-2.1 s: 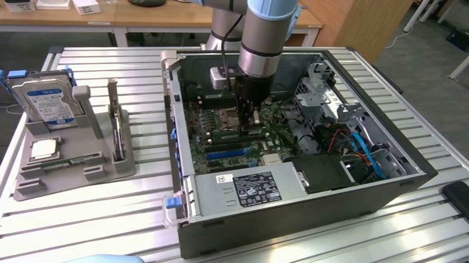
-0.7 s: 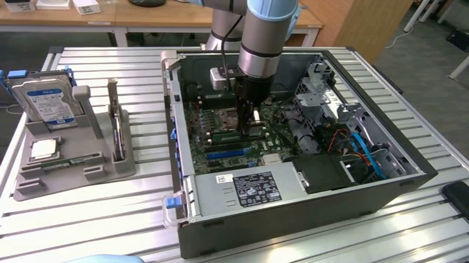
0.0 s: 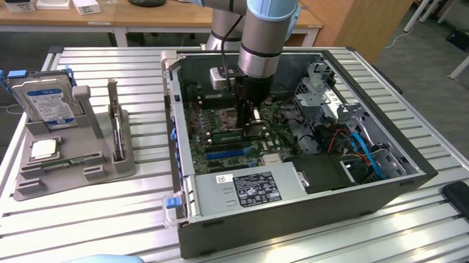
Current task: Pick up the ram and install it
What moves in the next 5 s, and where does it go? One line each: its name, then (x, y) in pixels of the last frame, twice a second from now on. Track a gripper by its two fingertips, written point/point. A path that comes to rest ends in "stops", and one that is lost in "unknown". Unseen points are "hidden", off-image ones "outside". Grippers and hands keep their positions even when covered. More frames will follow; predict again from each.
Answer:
gripper: (238, 128)/(242, 140) (238, 128)/(242, 139) (239, 128)/(243, 139) (240, 126)/(244, 138) (240, 123)/(245, 135) (241, 121)/(246, 133) stops

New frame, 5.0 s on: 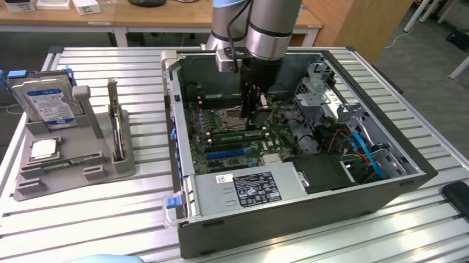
gripper: (243, 118)/(247, 129) (244, 116)/(248, 127) (244, 112)/(249, 124) (245, 109)/(250, 121) (246, 107)/(250, 118) (246, 107)/(250, 118) (246, 107)/(250, 118) (246, 107)/(250, 118) (247, 110)/(249, 116) stops

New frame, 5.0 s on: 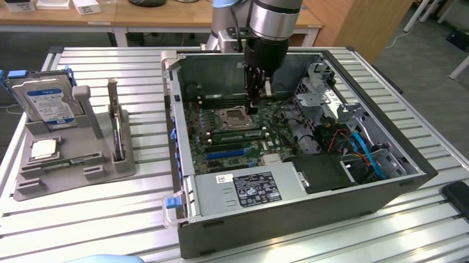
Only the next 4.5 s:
gripper: (248, 113)/(248, 113) (254, 113)/(254, 113) (261, 113)/(261, 113) (262, 114)/(262, 114) (262, 116)/(262, 116) (263, 119)/(263, 119) (263, 121)/(263, 121) (263, 125)/(263, 125) (262, 129)/(262, 129) (262, 129)/(262, 129)

